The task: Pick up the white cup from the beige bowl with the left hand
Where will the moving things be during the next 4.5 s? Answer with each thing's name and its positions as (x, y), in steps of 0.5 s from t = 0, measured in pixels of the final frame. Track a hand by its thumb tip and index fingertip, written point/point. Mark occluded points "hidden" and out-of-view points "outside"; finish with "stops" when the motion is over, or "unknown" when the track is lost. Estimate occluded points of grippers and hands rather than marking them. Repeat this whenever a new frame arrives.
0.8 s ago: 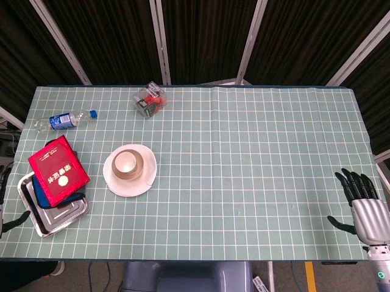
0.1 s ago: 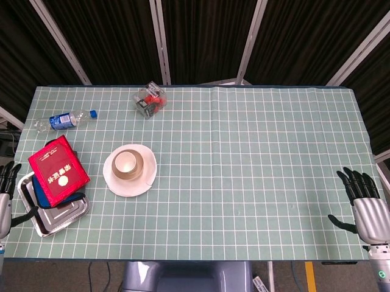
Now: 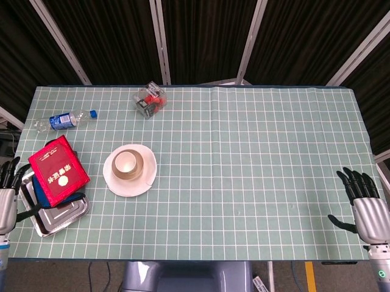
white cup: (126, 162) (126, 162) (126, 162) (126, 161) (127, 159) (135, 163) (153, 189) (156, 198) stops
left robot hand: (41, 206)/(29, 165) (82, 181)/(82, 162) (105, 175)/(107, 160) (113, 173)/(114, 163) (119, 171)/(121, 165) (127, 175)/(129, 171) (142, 198)/(145, 194) (145, 206)/(149, 201) (135, 206)/(145, 183) (92, 205)/(93, 167)
right robot hand: (329, 216)/(338, 172) (330, 215)/(339, 171) (334, 214)/(346, 169) (335, 214)/(347, 168) (335, 214)/(348, 168) (334, 214)/(347, 168) (338, 212)/(354, 166) (340, 211)/(356, 165) (339, 210)/(356, 165) (335, 212)/(348, 168)

